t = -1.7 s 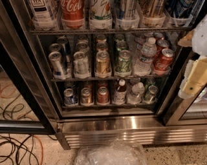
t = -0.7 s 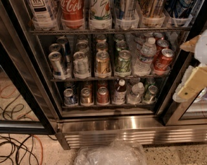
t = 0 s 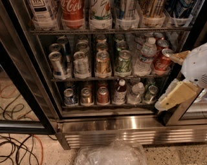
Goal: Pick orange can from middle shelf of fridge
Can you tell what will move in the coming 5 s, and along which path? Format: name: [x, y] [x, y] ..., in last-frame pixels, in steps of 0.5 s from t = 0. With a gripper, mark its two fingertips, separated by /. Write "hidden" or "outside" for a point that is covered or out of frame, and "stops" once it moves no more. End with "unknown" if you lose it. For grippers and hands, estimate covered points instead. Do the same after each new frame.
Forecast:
robot gripper: [157, 107]/[169, 56] [149, 108]/[168, 61] [142, 110]/[166, 66] [136, 109]/[163, 68] [135, 107]/[162, 67] [132, 109]/[160, 70] [122, 111]/[154, 77] [111, 111]/[148, 82] [108, 110]/[146, 84] [108, 108]/[146, 85] [108, 106]/[146, 85]

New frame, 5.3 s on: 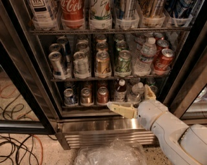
robot gripper: [107, 104]/[146, 85] [106, 104]/[144, 86] [106, 103]/[143, 85] [105, 102]/[143, 82] [103, 103]/[140, 81] [99, 105]/[137, 80] [96, 108]/[133, 78] [90, 110]/[126, 78] [86, 109]/[124, 80] [83, 107]/[123, 80] [84, 103]/[125, 80]

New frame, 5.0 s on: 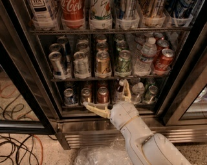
robot gripper: [84, 103]/[125, 80] [91, 105]/[131, 83] [91, 102]/[131, 80] [89, 97]/[130, 77] [86, 93]/[126, 74] [86, 88]/[123, 70] [89, 83]/[118, 70] [95, 79]/[112, 71] [93, 80]/[114, 71] [93, 78]/[114, 69] [93, 75]/[114, 66]

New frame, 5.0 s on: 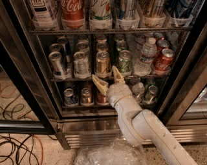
orange can: [103, 64] [103, 64] [103, 64] [103, 64] [103, 64] [103, 63] [103, 63] [104, 62] [104, 60] [105, 59] [107, 59]
robot gripper: [93, 75]/[114, 66] [93, 71]/[113, 62] [93, 67]/[113, 59] [91, 64]/[111, 56] [90, 61]/[110, 53] [93, 60]/[111, 54] [93, 59]/[110, 54] [93, 59]/[111, 54] [93, 56]/[111, 51] [94, 55]/[112, 50] [96, 56]/[114, 49]

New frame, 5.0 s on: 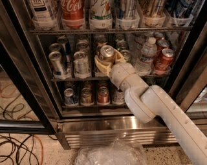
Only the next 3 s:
orange can: [107, 59] [106, 63] [102, 65] [101, 65] [101, 71] [100, 80] [97, 92]
orange can: [102, 57] [102, 60] hidden hidden hidden [103, 64] [103, 64]
orange can: [102, 48] [102, 51] [102, 54] stops
robot gripper: [96, 56]/[114, 49] [96, 61]/[114, 53] [90, 66]/[109, 55] [89, 67]/[108, 55] [89, 73]/[108, 60] [88, 82]/[107, 69] [83, 94]/[105, 80]

